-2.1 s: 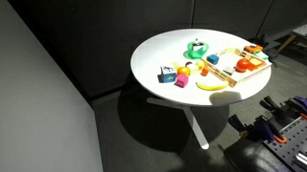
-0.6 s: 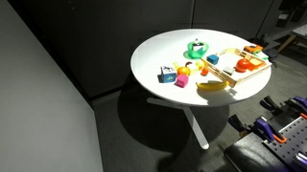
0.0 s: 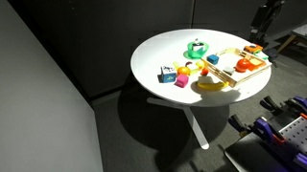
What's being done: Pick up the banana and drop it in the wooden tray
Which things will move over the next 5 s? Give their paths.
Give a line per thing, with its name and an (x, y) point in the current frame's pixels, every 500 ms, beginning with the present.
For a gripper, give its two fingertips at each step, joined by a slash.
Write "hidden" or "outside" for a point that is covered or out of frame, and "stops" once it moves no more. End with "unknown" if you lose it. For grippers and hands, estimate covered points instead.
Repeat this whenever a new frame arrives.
gripper: (263, 33)/(253, 39) (251, 39)/(245, 46) (251, 40)/(245, 47) (246, 43)/(242, 51) (237, 54)/(236, 64) (230, 63)/(233, 74) (229, 65)/(232, 76) (229, 67)/(232, 78) (222, 76)/(225, 87) (216, 77)/(220, 88) (214, 81)/(217, 90)

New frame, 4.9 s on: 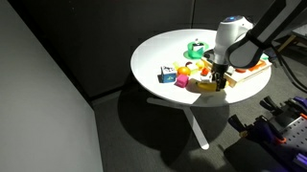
yellow banana: (212, 86) (214, 83) (217, 80) (220, 76) (224, 72) (228, 67) (233, 62) (241, 60) (237, 65) (233, 70) (232, 72)
gripper: (214, 80)/(218, 90) (214, 83)/(216, 88) (217, 79)/(218, 84) (222, 75)/(222, 80) (223, 71)/(222, 75) (226, 65)/(223, 68) (232, 61)/(228, 63) (239, 57)/(235, 60) (243, 55)/(236, 59) (242, 54)/(234, 61) (244, 56)/(237, 63)

